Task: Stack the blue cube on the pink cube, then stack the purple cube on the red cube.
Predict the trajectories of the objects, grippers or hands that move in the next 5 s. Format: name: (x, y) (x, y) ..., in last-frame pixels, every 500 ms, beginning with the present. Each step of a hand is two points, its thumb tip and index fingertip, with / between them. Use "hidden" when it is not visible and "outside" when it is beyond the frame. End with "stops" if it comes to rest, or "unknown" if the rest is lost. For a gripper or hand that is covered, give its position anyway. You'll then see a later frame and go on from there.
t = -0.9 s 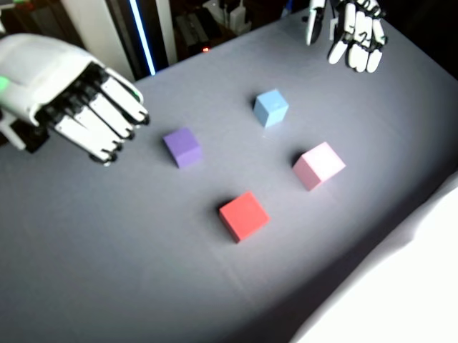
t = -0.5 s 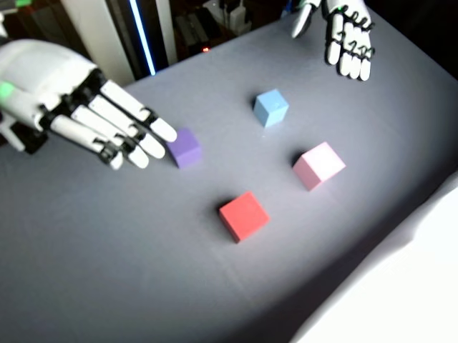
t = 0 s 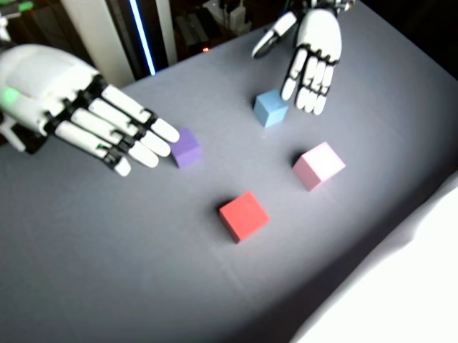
light blue cube: (271, 109) (271, 109) (287, 100) (325, 120) (336, 142) (333, 150) (334, 152) stops
purple cube: (182, 147) (182, 147) (182, 147) (182, 147) (182, 147) (182, 147) (182, 147) (182, 147) hidden hidden (233, 179)
left robot hand: (133, 116)/(176, 139) (133, 118)/(176, 141) (132, 120)/(174, 144) (131, 122)/(173, 147) (131, 124)/(173, 149) (136, 124)/(179, 146) (145, 123)/(189, 141) (154, 123)/(200, 135) (169, 136)/(206, 153) (185, 137)/(226, 156) (222, 170)/(269, 192)
right robot hand: (255, 56)/(285, 98) (255, 87)/(277, 127) (279, 82)/(289, 119) (315, 103)/(334, 141) (325, 128)/(348, 164) (321, 119)/(354, 147) (323, 90)/(374, 106) (324, 61)/(394, 65) (321, 58)/(384, 57) (320, 57)/(382, 60) (322, 57)/(383, 63)

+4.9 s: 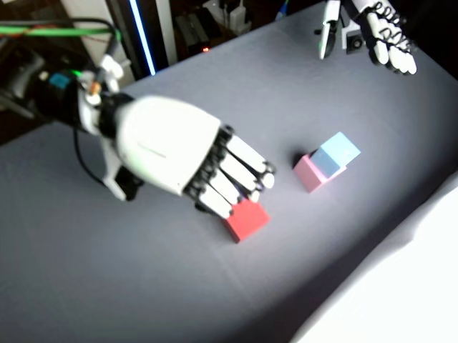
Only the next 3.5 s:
purple cube: (233, 179) hidden (258, 211) stops
left robot hand: (219, 164)/(268, 184) (233, 196)/(272, 224) (231, 187)/(289, 232) (227, 177)/(292, 223) (190, 135)/(244, 169) outside outside outside
right robot hand: (322, 57)/(383, 63) (323, 59)/(381, 65) (324, 60)/(381, 64) (326, 61)/(381, 63) (328, 45)/(391, 39) outside outside outside

